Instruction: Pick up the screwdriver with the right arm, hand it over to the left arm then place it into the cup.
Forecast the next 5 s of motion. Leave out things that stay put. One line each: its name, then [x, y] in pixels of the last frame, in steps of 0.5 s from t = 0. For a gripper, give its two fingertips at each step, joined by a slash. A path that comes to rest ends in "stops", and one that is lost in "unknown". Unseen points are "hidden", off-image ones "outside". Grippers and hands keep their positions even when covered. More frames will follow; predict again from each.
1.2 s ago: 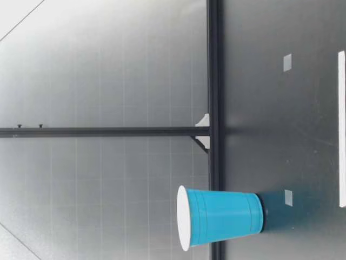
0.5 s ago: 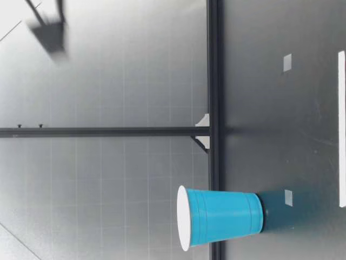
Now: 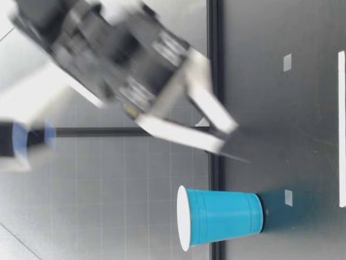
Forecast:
yellow-handled screwdriver: hidden hidden hidden hidden hidden [248, 184] [160, 195] [95, 216] [86, 237] [81, 245] [83, 246]
right gripper: [250, 161]/[244, 155] [334, 206]/[327, 192] [345, 206]/[345, 189] [345, 202]/[345, 190] [345, 201]/[345, 195] [298, 194]/[295, 187] [174, 199]/[174, 190] [105, 221]/[109, 211] [95, 243]/[99, 232] [90, 251]/[94, 239] [93, 251]/[102, 237]
left gripper: outside outside outside outside outside outside [51, 256]/[58, 255] [49, 252]/[57, 250] [47, 246]/[54, 244] [42, 249]/[49, 248] [43, 248]/[50, 247]

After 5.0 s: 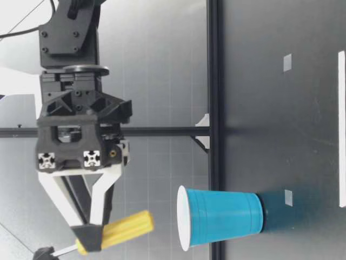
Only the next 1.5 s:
yellow-handled screwdriver: [83, 246] [109, 237] [135, 229] [161, 220]
right gripper: [93, 251]/[102, 237] [73, 223]/[85, 211] [53, 194]/[69, 185] [34, 166]/[52, 159]
left gripper: [43, 248]/[50, 247] [74, 238]/[79, 237] [104, 228]/[107, 227] [134, 218]/[136, 218]

